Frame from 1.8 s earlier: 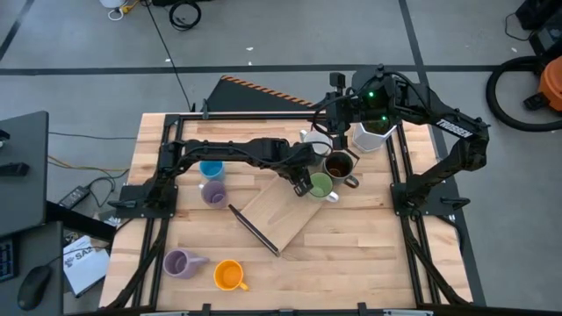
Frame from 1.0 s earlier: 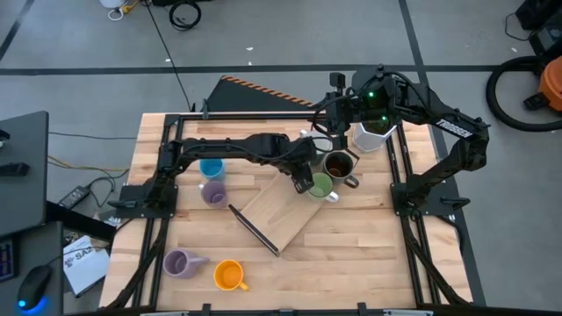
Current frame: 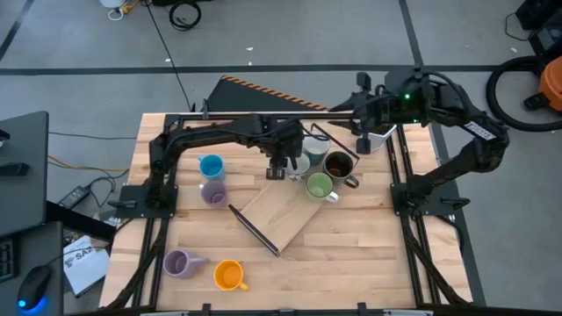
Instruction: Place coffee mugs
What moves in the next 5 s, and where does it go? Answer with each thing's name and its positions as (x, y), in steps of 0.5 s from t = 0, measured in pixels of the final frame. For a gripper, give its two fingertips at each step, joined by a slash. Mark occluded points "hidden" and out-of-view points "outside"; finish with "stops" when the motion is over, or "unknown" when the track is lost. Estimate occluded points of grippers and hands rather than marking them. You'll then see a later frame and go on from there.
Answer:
robot's left gripper: (287, 155)/(286, 162) (289, 161)/(285, 168) (290, 167)/(285, 172) (292, 169)/(289, 175) (293, 172)/(291, 175) (296, 173)/(295, 174) (299, 171)/(299, 172) (299, 171)/(298, 173) (300, 169)/(298, 175) (302, 167)/(300, 173) (283, 176)/(282, 183)
robot's right gripper: (327, 123)/(327, 113) (328, 132)/(327, 122) (325, 132)/(325, 122) stops

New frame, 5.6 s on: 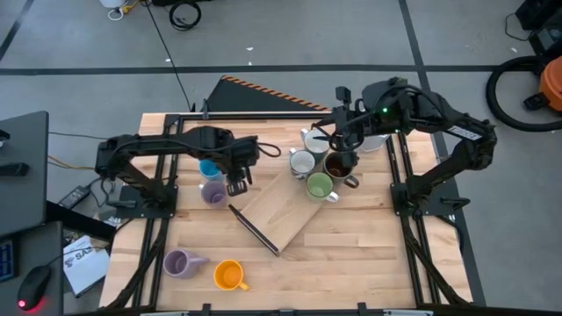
blue mug: (212, 169) (212, 168) (213, 167) (213, 167) hidden hidden hidden (280, 182) stops
robot's left gripper: (240, 170)/(242, 176) (222, 166)/(225, 170) (216, 172)/(222, 178) (230, 164)/(231, 165) (254, 170)/(255, 171) (275, 184)/(276, 186) (284, 190)/(284, 192) (286, 187)/(288, 191) (292, 182)/(295, 187) (295, 183)/(298, 189) (275, 175)/(276, 182)

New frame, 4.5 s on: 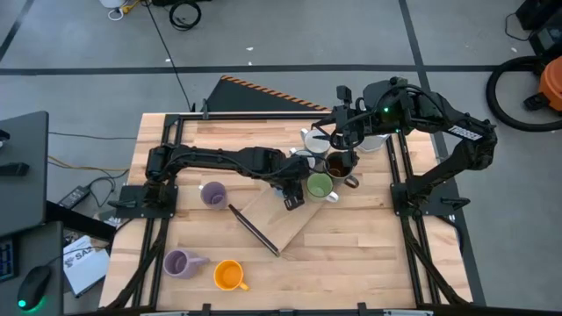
robot's left gripper: (295, 183)/(298, 189) (275, 175)/(276, 182) (239, 175)/(241, 181) (210, 194)/(212, 200) (212, 203)/(212, 209) (210, 206)/(210, 207) (220, 194)/(220, 195) (243, 196)/(243, 196) (258, 211)/(258, 212) (260, 213)/(260, 214) (262, 207)/(261, 212)
robot's right gripper: (313, 137)/(312, 128) (317, 145)/(316, 136) (317, 153)/(316, 143) stops

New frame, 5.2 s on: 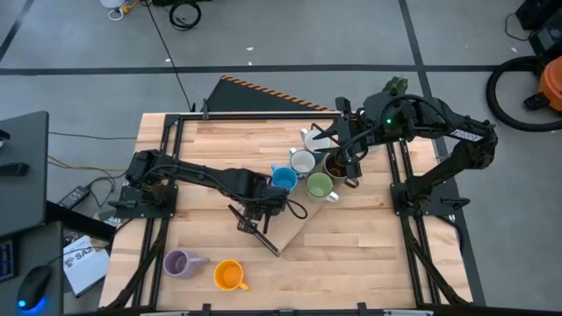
yellow mug: (230, 276) (230, 276) (230, 276) (230, 276) (230, 276) (230, 276) (230, 276) (237, 278) (252, 283) (286, 261) (295, 225)
robot's left gripper: (262, 206)/(260, 213) (258, 201)/(256, 209) (244, 190)/(244, 198) (222, 201)/(224, 209) (224, 227)/(227, 236) (226, 260)/(228, 268) (226, 258)/(229, 266) (225, 260)/(226, 263) (251, 267)/(251, 268) (286, 251)/(286, 252) (290, 205)/(290, 206)
robot's right gripper: (315, 151)/(313, 141) (315, 151)/(313, 141) (316, 152)/(315, 143) (317, 154)/(315, 144) (317, 155)/(315, 146) (313, 169)/(311, 160) (312, 176)/(310, 167) (312, 176)/(310, 166) (311, 172)/(310, 163) (320, 157)/(319, 147) (331, 142)/(331, 132)

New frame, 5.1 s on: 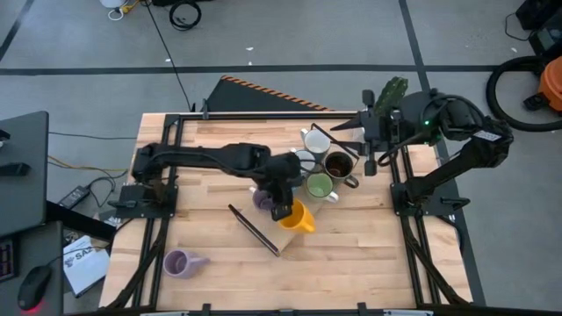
yellow mug: (296, 217) (299, 207) stops
tall lavender mug: (183, 263) (183, 263) (183, 263) (183, 263) (183, 263) (183, 263) (183, 263) (183, 263) (183, 263) (184, 263) (212, 268)
robot's left gripper: (291, 205)/(291, 205) (294, 194)/(294, 195) (293, 193)/(294, 194) (294, 191)/(295, 195) (299, 187)/(300, 196) (271, 203)/(271, 214) (252, 236)/(255, 247) (214, 268)/(220, 277) (183, 264)/(191, 270) (182, 266)/(190, 270) (191, 271)/(193, 273)
robot's right gripper: (331, 142)/(330, 131) (330, 143)/(329, 132) (330, 144)/(329, 134) (329, 146)/(328, 136) (329, 146)/(328, 136) (337, 145)/(336, 134) (344, 154)/(342, 144) (341, 160)/(339, 149) (335, 161)/(332, 151) stops

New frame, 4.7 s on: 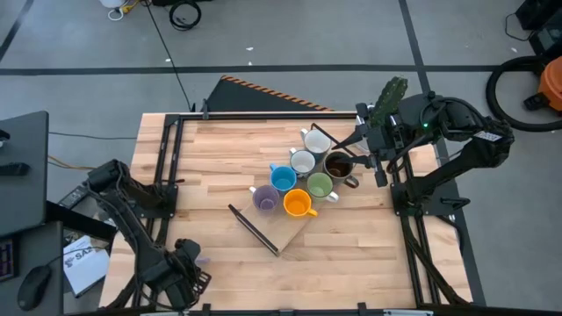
tall lavender mug: (184, 263) (231, 271) (277, 273) (292, 254) (291, 236) hidden hidden hidden hidden hidden (276, 229)
robot's left gripper: (185, 270)/(192, 274) (206, 279)/(207, 280) (273, 287)/(274, 289) (302, 263)/(303, 264) (292, 239)/(292, 240) (282, 239)/(282, 241) (276, 236)/(277, 239) (277, 234)/(279, 242) (282, 229)/(282, 236) (293, 219)/(293, 221) (282, 210)/(282, 210)
robot's right gripper: (335, 161)/(332, 151) (335, 161)/(332, 151) (335, 161)/(332, 150) (334, 161)/(332, 150) (334, 161)/(332, 150) (335, 162)/(332, 152) (335, 162)/(332, 152) (335, 162)/(332, 152) (359, 160)/(356, 150) (358, 171)/(355, 162) (359, 182)/(356, 174)

